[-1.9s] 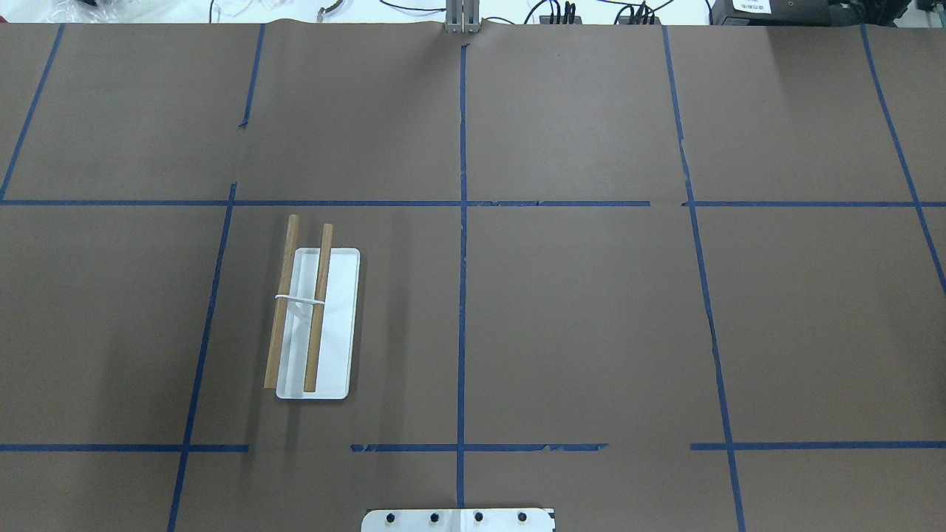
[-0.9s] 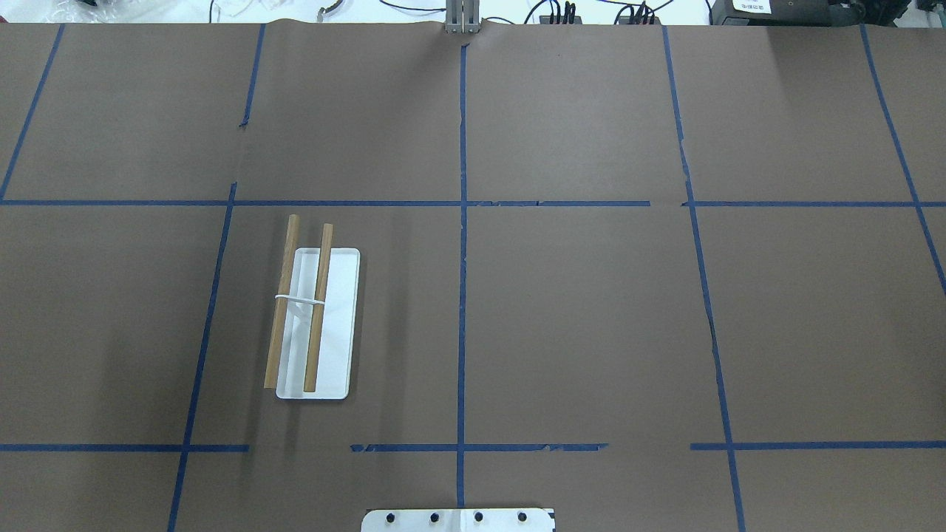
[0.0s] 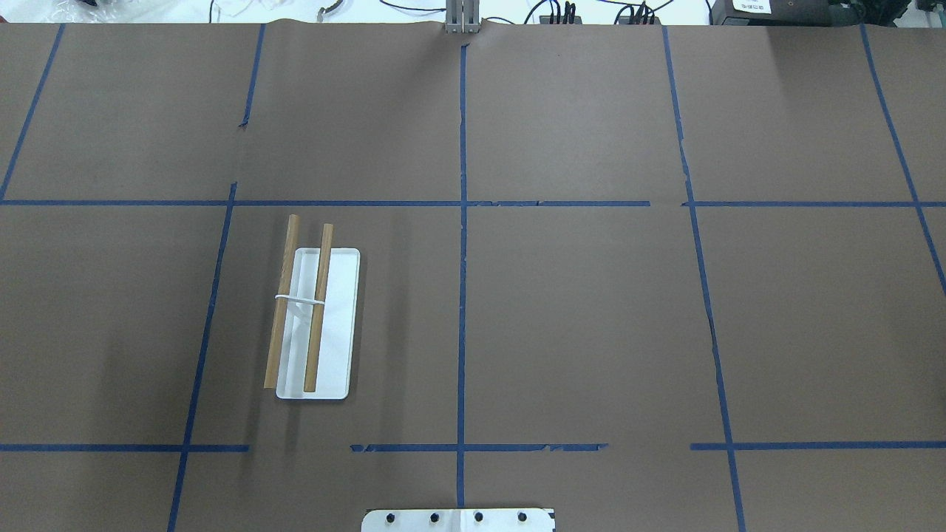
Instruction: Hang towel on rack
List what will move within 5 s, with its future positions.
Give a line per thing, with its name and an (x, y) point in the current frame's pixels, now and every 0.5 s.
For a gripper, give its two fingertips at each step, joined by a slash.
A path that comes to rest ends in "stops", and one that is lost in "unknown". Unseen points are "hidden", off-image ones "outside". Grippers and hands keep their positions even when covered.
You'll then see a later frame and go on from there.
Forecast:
purple towel: hidden hidden (933, 198) (799, 182) (702, 177) (614, 175) (526, 173) (515, 172) (508, 172) stops
robot's left gripper: outside outside outside outside/(5, 130) (149, 136)/(196, 105) (298, 179)/(346, 126) (393, 179)/(432, 116) (423, 164)/(454, 97) (444, 166)/(471, 99) (455, 175)/(481, 113) (475, 152)/(479, 140)
robot's right gripper: outside outside outside (858, 146)/(859, 145) (675, 152)/(677, 152) (585, 150)/(586, 150) (544, 142)/(546, 142) (526, 141)/(528, 141) (518, 138)/(520, 138) stops

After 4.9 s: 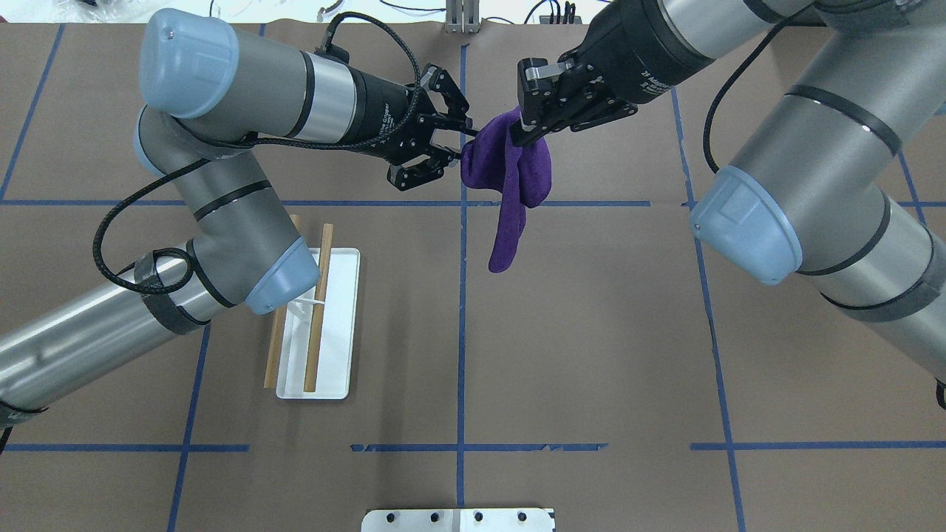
purple towel: (507, 171) (508, 173) (483, 196) (436, 234) (390, 272) (293, 296) (276, 308) (312, 310) stops
robot's left gripper: (469, 161)/(482, 130) (477, 146)/(477, 145) (474, 146)/(474, 145) (423, 174)/(423, 173) (328, 219)/(329, 218) (178, 280)/(178, 279) (143, 273)/(148, 264) (122, 263)/(144, 227) (37, 204)/(67, 193) outside outside
robot's right gripper: (516, 139)/(518, 140) (519, 142)/(521, 142) (521, 145)/(550, 148) (545, 135)/(609, 145) (596, 130)/(655, 140) (629, 123)/(686, 133) (647, 115)/(704, 127) (678, 96)/(735, 110) (796, 74)/(852, 85) (931, 100)/outside outside

